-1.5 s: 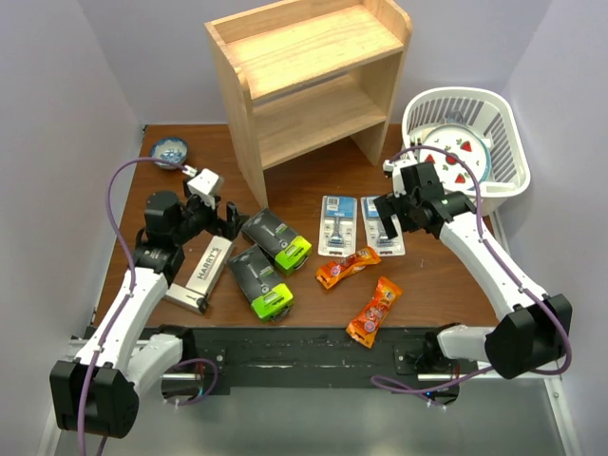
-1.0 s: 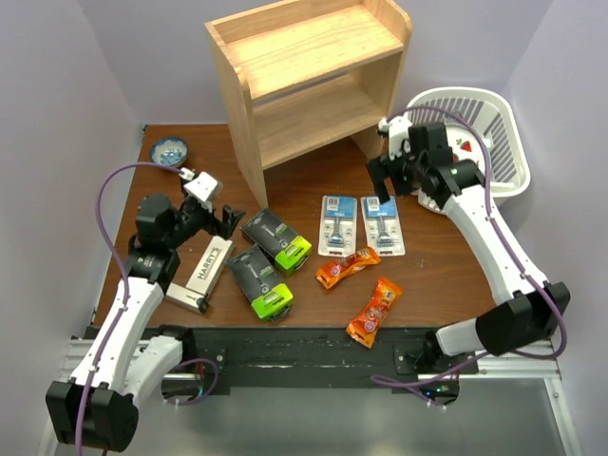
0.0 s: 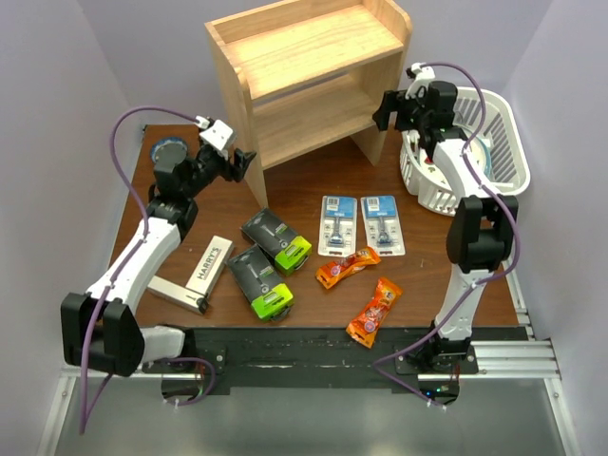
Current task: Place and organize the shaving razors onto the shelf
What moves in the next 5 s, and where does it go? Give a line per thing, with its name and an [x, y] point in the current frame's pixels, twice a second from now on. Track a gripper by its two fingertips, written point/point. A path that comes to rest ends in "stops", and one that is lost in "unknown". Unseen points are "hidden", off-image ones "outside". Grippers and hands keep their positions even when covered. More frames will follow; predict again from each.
black and green razor box: [276, 240] [276, 240] [276, 240] [276, 240] [276, 240] [276, 240] [276, 240] [278, 240] [282, 239] [286, 237] [289, 235]
robot's left gripper: [236, 137]/[255, 151] [243, 129]/[260, 143] [236, 118]/[255, 131] [234, 95]/[252, 107] [233, 94]/[254, 107] [218, 138]/[245, 156] [248, 217]/[263, 231] [244, 224]/[263, 229] [243, 220]/[258, 222] [250, 219]/[262, 220] [274, 196]/[287, 197]
robot's right gripper: [374, 116]/[399, 112] [375, 105]/[390, 102] [381, 116]/[387, 115] [384, 129]/[390, 128] [371, 143]/[391, 139] [376, 188]/[402, 177] [333, 247]/[339, 226] [295, 228]/[307, 217] [289, 227]/[302, 218] [292, 230]/[306, 221] [300, 232]/[311, 227]

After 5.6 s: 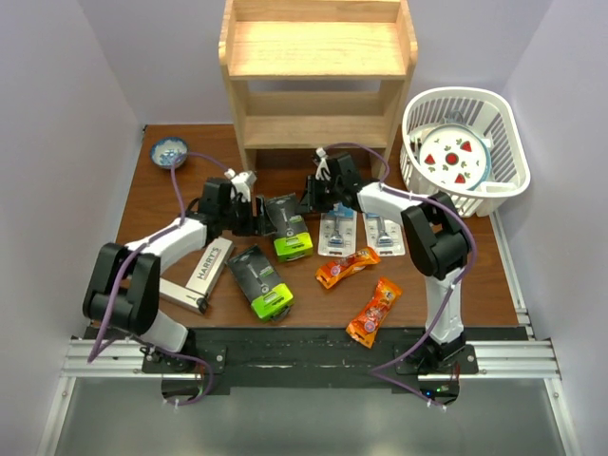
black and green razor box: [288, 227] [297, 218] [301, 212] [301, 212] [302, 211] [309, 203] [311, 202] [310, 197] [318, 176] [335, 146] [345, 120]
blue razor blister pack: [337, 226] [337, 226] [337, 226] [337, 226] [339, 226] [346, 228] [355, 229] stops
robot's left gripper: [259, 228]/[275, 229] [283, 210]/[295, 210] [274, 227]/[289, 226] [284, 248]/[293, 244] [294, 247]/[299, 243] [303, 233]/[303, 233] [310, 230]/[310, 230] [310, 232]/[310, 232] [301, 219]/[304, 227] [290, 200]/[294, 206] [304, 178]/[308, 185]
robot's right gripper: [298, 211]/[302, 211] [312, 202]/[317, 202] [312, 202]/[320, 204] [312, 203]/[320, 205] [312, 203]/[321, 205] [309, 211]/[327, 219] [312, 209]/[324, 227] [316, 212]/[322, 221] [323, 201]/[330, 206] [346, 163]/[354, 168] [352, 135]/[361, 141]

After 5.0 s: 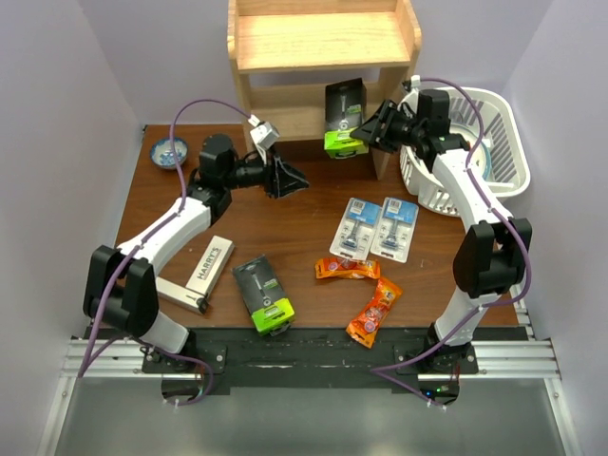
black and green razor box: [346, 118] [351, 120] [352, 118] [356, 112] [357, 111] [359, 111] [370, 110] [371, 107] [370, 101] stops
robot's left gripper: [305, 176]/[309, 183] [322, 178]/[326, 184] [346, 150]/[347, 151] [361, 145]/[363, 147] [326, 132]/[326, 132] [327, 118]/[327, 118] [350, 113]/[350, 113] [346, 108]/[346, 108] [321, 123]/[326, 124] [251, 199]/[270, 208] [230, 279]/[253, 275]
robot's right gripper: [353, 134]/[363, 140] [355, 128]/[371, 139] [355, 128]/[372, 139] [371, 136]/[389, 146] [380, 152]/[380, 152] [371, 147]/[371, 147] [371, 149]/[372, 149] [375, 138]/[375, 138] [374, 141]/[377, 142] [317, 220]/[334, 214] [278, 285]/[295, 276]

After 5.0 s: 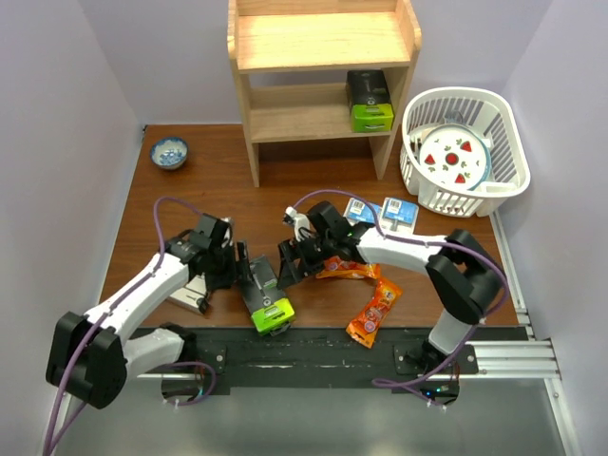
black and green razor box: [264, 294] [284, 262] [297, 233] [296, 227] [294, 226] [296, 222] [299, 217] [303, 217] [309, 204] [310, 173] [320, 136]
robot's left gripper: [230, 286]/[252, 281] [266, 271]/[271, 269] [274, 222]/[286, 217] [283, 274]/[293, 273] [284, 263]/[293, 260] [296, 255]/[297, 254] [297, 245]/[297, 245] [302, 245]/[302, 245] [307, 239]/[310, 240] [309, 195]/[311, 203] [301, 204]/[304, 212]
robot's right gripper: [278, 286]/[294, 278] [288, 266]/[297, 265] [295, 219]/[312, 218] [303, 237]/[321, 240] [296, 238]/[313, 241] [297, 238]/[315, 243] [299, 231]/[319, 243] [297, 226]/[311, 242] [313, 221]/[323, 228] [322, 185]/[331, 190] [322, 149]/[330, 158]

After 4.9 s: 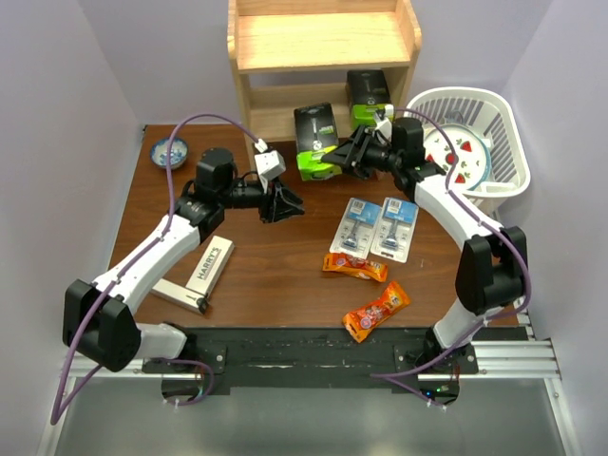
black and green razor box: [317, 142] [328, 120] [330, 120] [330, 120] [333, 116] [335, 109] [334, 104] stops
robot's left gripper: [302, 202]/[305, 210] [299, 190]/[303, 197] [299, 156]/[304, 161] [303, 123]/[303, 123] [311, 112]/[311, 112] [314, 102]/[314, 102] [313, 102]/[313, 102] [310, 112]/[310, 112] [276, 148]/[292, 162] [207, 224]/[231, 243] [200, 250]/[222, 267]
robot's right gripper: [324, 158]/[332, 166] [330, 126]/[343, 143] [342, 128]/[359, 147] [354, 155]/[354, 155] [338, 153]/[338, 153] [340, 135]/[340, 135] [342, 133]/[342, 133] [344, 132]/[344, 132] [343, 173]/[362, 169] [324, 209]/[346, 199] [322, 202]/[342, 190]

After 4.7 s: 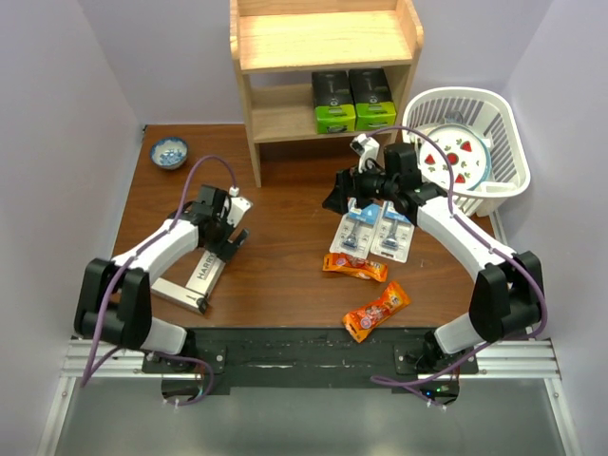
white Harry's razor box: [210, 266] [210, 266] [220, 261] [231, 255] [241, 249] [252, 242] [256, 238] [258, 236] stops
robot's left gripper: [203, 236]/[227, 255] [209, 247]/[227, 259] [228, 234]/[246, 240] [222, 250]/[238, 255] [237, 230]/[254, 228] [221, 241]/[239, 231] [236, 275]/[238, 274] [243, 267]/[243, 267] [227, 257]/[227, 257] [248, 252]/[248, 252] [212, 249]/[217, 245]
robot's right gripper: [323, 204]/[344, 194] [323, 204]/[343, 191] [324, 207]/[344, 195] [323, 206]/[344, 195] [312, 217]/[335, 205] [264, 231]/[292, 217] [270, 251]/[299, 243] [272, 252]/[300, 244] [270, 244]/[300, 237] [272, 242]/[302, 235] [254, 251]/[283, 241]

